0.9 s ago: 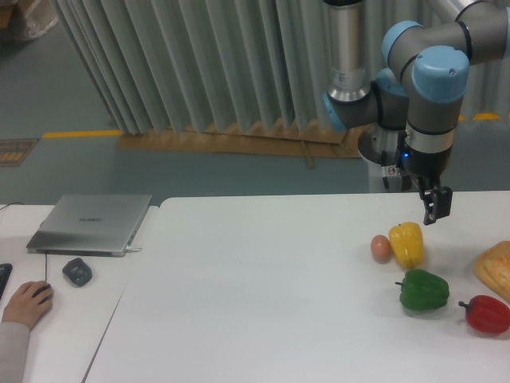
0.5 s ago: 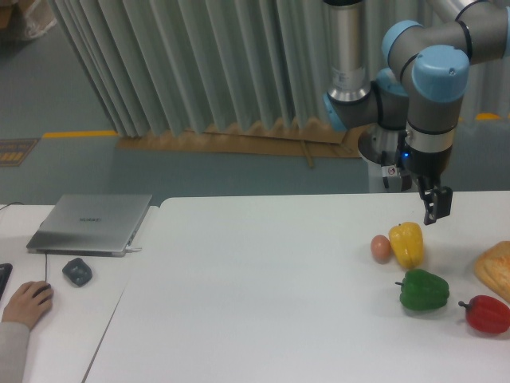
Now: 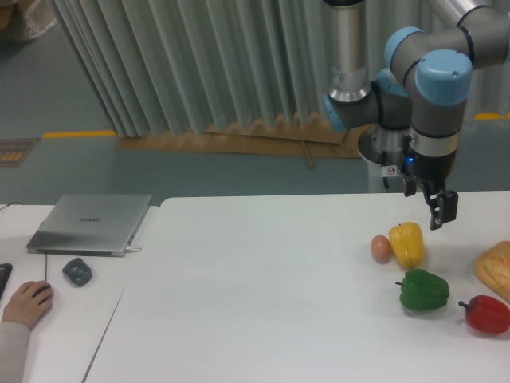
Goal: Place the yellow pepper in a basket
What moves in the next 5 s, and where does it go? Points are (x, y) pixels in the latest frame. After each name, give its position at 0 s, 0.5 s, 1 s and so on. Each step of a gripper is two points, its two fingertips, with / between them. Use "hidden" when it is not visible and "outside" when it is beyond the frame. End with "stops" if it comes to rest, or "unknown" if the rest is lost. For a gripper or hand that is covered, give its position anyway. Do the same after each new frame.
gripper: (433, 226)/(409, 196) (471, 239)/(443, 210) (488, 246)/(464, 215) (446, 247)/(427, 216) (424, 245)/(398, 218) (452, 236)/(408, 226) (435, 235)/(393, 233) (425, 236)/(383, 233) (436, 241)/(394, 238) (434, 243)/(394, 239) (447, 242)/(405, 239)

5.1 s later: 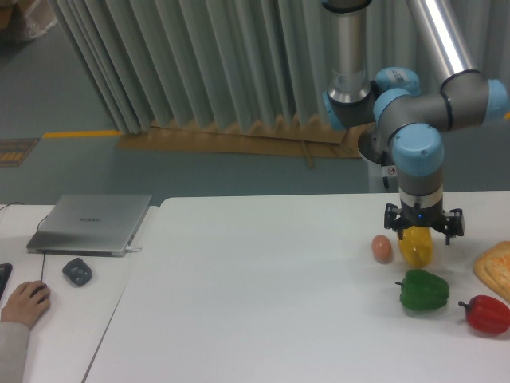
yellow bell pepper: (416, 245) (415, 245) (415, 245) (415, 245) (416, 245) (420, 246) (418, 238) (433, 228) (485, 221) hidden hidden
gripper: (448, 240)/(406, 236) (440, 239)/(399, 233) (437, 239)/(396, 234) (436, 240)/(395, 234) (437, 243)/(397, 238) (433, 245)/(407, 242) (431, 240)/(405, 235) (442, 231)/(419, 218) (496, 225)/(475, 208) outside outside

